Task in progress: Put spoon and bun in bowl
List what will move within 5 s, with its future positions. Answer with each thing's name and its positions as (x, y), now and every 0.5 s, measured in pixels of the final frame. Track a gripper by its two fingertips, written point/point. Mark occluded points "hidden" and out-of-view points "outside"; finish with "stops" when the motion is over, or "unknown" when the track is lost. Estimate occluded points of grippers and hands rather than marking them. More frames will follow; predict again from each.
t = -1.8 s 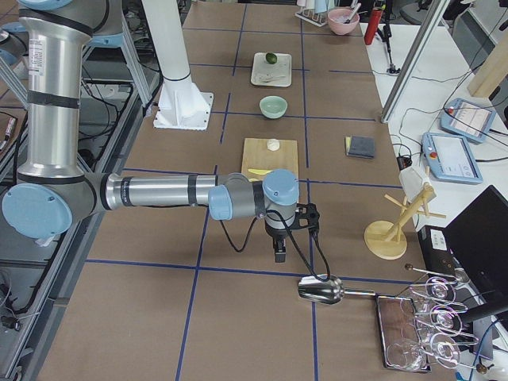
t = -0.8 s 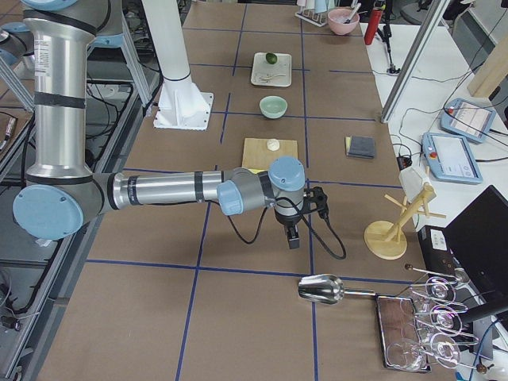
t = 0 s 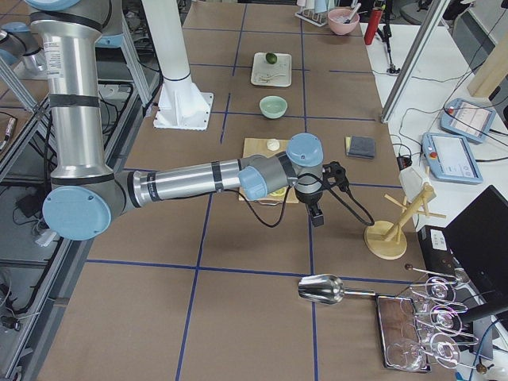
white spoon: (271, 77) (271, 77) (271, 77) (271, 77) (271, 77) (271, 77) (271, 77) (271, 78) (274, 80) (277, 82) (279, 93)
robot's left gripper: outside (302, 10)/(295, 15) (292, 30)/(291, 36) (284, 47)/(286, 52) (276, 65)/(279, 72) (273, 72)/(276, 78) (274, 75)/(277, 81) (276, 78)/(276, 78) (276, 75)/(277, 75) (281, 82)/(281, 83) (284, 95)/(285, 96)

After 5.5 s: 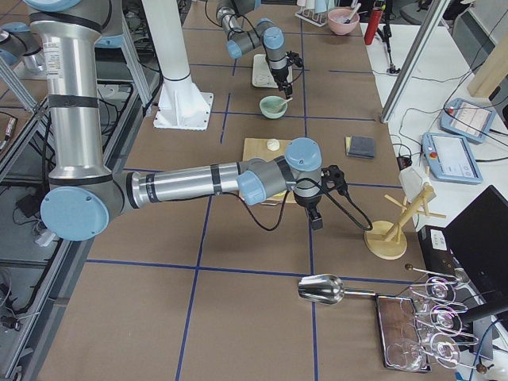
white bun: (273, 144) (273, 144) (273, 144) (273, 144) (273, 144) (273, 144) (273, 144) (273, 144) (275, 136) (277, 124) (277, 101)
robot's left gripper: (280, 92)/(286, 99) (282, 66)/(283, 76) (303, 25)/(297, 35) outside outside outside stops
robot's right gripper: (305, 202)/(315, 225) (307, 195)/(317, 218) (312, 170)/(324, 191) (308, 133)/(317, 153) (291, 113)/(298, 130) (275, 122)/(280, 137) (270, 132)/(274, 144) (269, 140)/(272, 148) (271, 143)/(272, 145) (275, 121)/(276, 122) (274, 101)/(274, 101)

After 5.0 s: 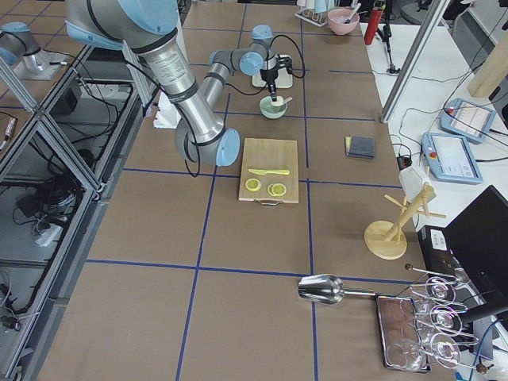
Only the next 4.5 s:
white bun: (277, 101) (272, 108) stops
robot's right gripper: (274, 101)/(275, 102) (270, 97)/(271, 102) (285, 93)/(291, 105) (318, 125)/(330, 139) (321, 175)/(335, 194) (291, 215)/(300, 238) (281, 226)/(286, 251) (278, 226)/(282, 252) stops

